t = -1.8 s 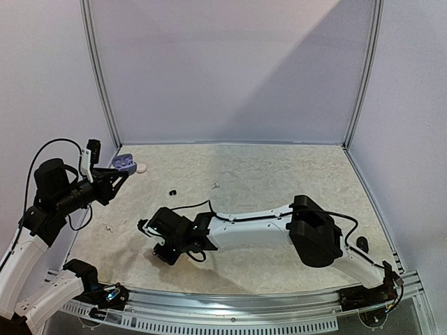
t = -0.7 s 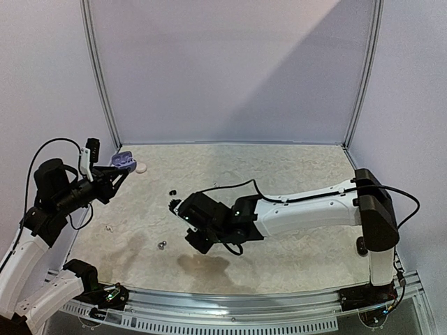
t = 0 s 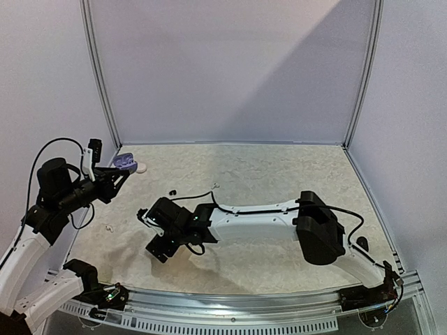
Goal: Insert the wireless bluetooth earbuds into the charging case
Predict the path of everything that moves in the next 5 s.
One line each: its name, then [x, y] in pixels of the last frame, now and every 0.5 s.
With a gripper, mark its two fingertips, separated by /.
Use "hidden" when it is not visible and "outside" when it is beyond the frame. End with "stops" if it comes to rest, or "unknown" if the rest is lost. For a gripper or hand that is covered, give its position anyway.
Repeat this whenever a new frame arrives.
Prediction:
silver-purple earbud: hidden hidden hidden hidden hidden hidden hidden [227, 257] [230, 260] [234, 264] [240, 268]
robot's right gripper: [152, 250]/[169, 229] [158, 246]/[168, 234] [167, 245]/[172, 238] [188, 250]/[194, 244] [224, 261]/[235, 257] [221, 267]/[237, 260] [216, 247]/[222, 239] [221, 248]/[223, 242] [228, 257]/[230, 251] [232, 264]/[234, 257] [240, 268]/[242, 262]

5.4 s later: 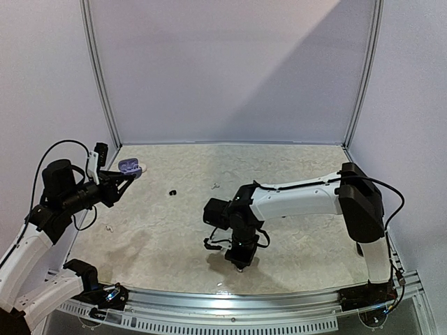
purple charging case: [130, 168] [130, 168] [132, 169] [142, 166] [152, 167] [152, 170] hidden hidden hidden hidden hidden
silver-purple earbud: [240, 269] [231, 262] hidden hidden [138, 155] [138, 170] hidden hidden hidden hidden hidden
robot's left gripper: [127, 175]/[132, 177] [127, 175]/[132, 177] [129, 176]/[134, 178] [141, 172]/[145, 176] [151, 173]/[154, 180] [151, 174]/[154, 181] [152, 174]/[154, 181] [151, 175]/[154, 181] [152, 178]/[155, 184] stops
robot's right gripper: [240, 268]/[241, 265] [235, 259]/[235, 259] [225, 233]/[225, 233] [180, 162]/[180, 162] [145, 148]/[145, 148] [143, 163]/[143, 163] [148, 160]/[148, 160] [149, 164]/[149, 164] [149, 169]/[149, 169] [148, 172]/[149, 170] [144, 174]/[145, 171]

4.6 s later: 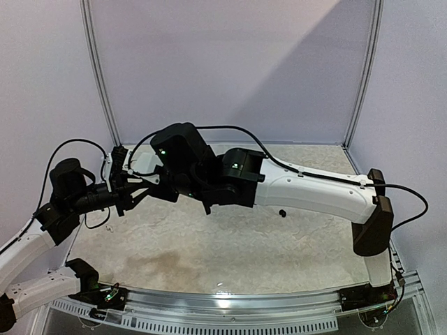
purple charging case: hidden hidden hidden hidden hidden hidden [152, 174] [153, 175] [153, 177] [154, 183] [154, 191]
silver-purple earbud: hidden hidden hidden hidden hidden hidden [147, 178] [147, 179] [147, 181] [148, 187] hidden
robot's left gripper: [152, 179]/[155, 185] [152, 180]/[155, 186] [150, 177]/[153, 183] [149, 175]/[153, 181] [149, 176]/[153, 182] [149, 175]/[153, 181] [150, 179]/[154, 186] [151, 179]/[154, 186] [151, 182]/[154, 190] [151, 186]/[154, 194] [149, 190]/[151, 200]
robot's right gripper: [147, 172]/[148, 170] [144, 174]/[145, 172] [147, 172]/[148, 170] [147, 172]/[149, 168] [149, 174]/[152, 167] [149, 172]/[152, 166] [145, 170]/[147, 166] [148, 171]/[150, 169] [148, 178]/[150, 176] [145, 158]/[149, 153] [146, 182]/[150, 177]

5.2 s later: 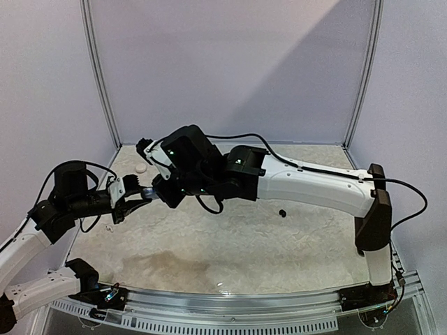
purple charging case: [154, 192] [158, 172] [158, 159] [158, 158] [157, 157] [175, 169] [200, 188] [226, 207] [229, 209] stops
robot's left gripper: [148, 190]/[151, 199] [154, 175]/[156, 181] [156, 162]/[156, 168] [156, 161]/[156, 166] [156, 159]/[155, 165] [153, 153]/[160, 170] [140, 152]/[160, 167] [134, 156]/[152, 167] [132, 154]/[149, 162] [134, 161]/[149, 168] [136, 166]/[147, 171]
robot's right gripper: [153, 187]/[158, 181] [184, 164]/[203, 147] [163, 168]/[170, 154] [159, 159]/[161, 154] [159, 163]/[161, 158] [168, 162]/[171, 158] [219, 194]/[224, 195] [225, 207]/[234, 211] [225, 188]/[246, 192] [230, 188]/[252, 189] [231, 183]/[254, 184]

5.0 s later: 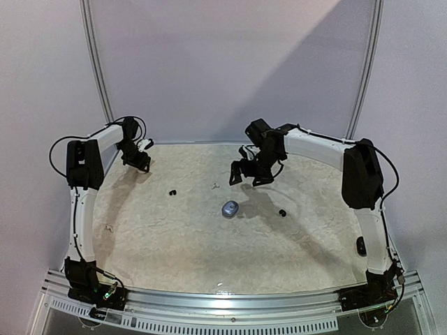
pink round charging case: [140, 167] [140, 167] [149, 148] [163, 150] [167, 152] [168, 149] [179, 163] [183, 164] [183, 166] [182, 167] [175, 158]
robot's left gripper: [136, 166]/[147, 171] [138, 168]/[146, 171] [147, 151]/[152, 157] [165, 141]/[164, 159] [171, 142]/[170, 161] [171, 139]/[170, 159] [168, 132]/[166, 172] [174, 157]/[171, 175] [178, 164]/[176, 173] [180, 166]/[179, 172] [171, 156]/[171, 162]
robot's right gripper: [231, 183]/[254, 184] [232, 181]/[254, 182] [237, 151]/[261, 150] [207, 125]/[228, 125] [173, 147]/[191, 145] [169, 150]/[174, 149] [178, 163]/[181, 162] [189, 166]/[190, 161] [186, 170]/[187, 165] [186, 172]/[187, 166] [182, 167]/[193, 142]

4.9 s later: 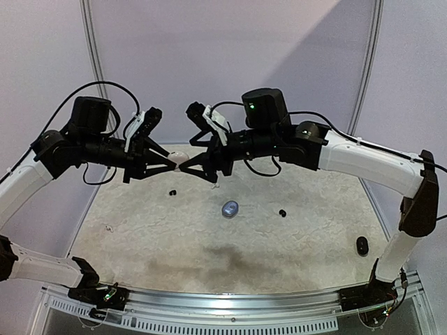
pink round charging case: [178, 161] [153, 132] [143, 121] [134, 111] [129, 110] [163, 147] [160, 183] [162, 183] [156, 180] [150, 166] [154, 148]
robot's left gripper: [174, 159]/[174, 165] [149, 134]/[149, 136] [133, 118]/[132, 119] [133, 114]/[131, 115] [131, 113]/[129, 114] [134, 135]/[138, 162] [152, 175]/[148, 198] [152, 179]/[148, 198] [154, 180]/[153, 189] [150, 172]/[150, 180] [154, 148]/[153, 152]
robot's right gripper: [181, 169]/[191, 143] [172, 127]/[184, 115] [144, 114]/[153, 109] [138, 114]/[143, 112] [133, 111]/[136, 110] [163, 150]/[166, 145] [162, 186]/[163, 178] [163, 188]/[163, 180] [154, 186]/[155, 177] [164, 196]/[170, 167] [154, 156]/[164, 133]

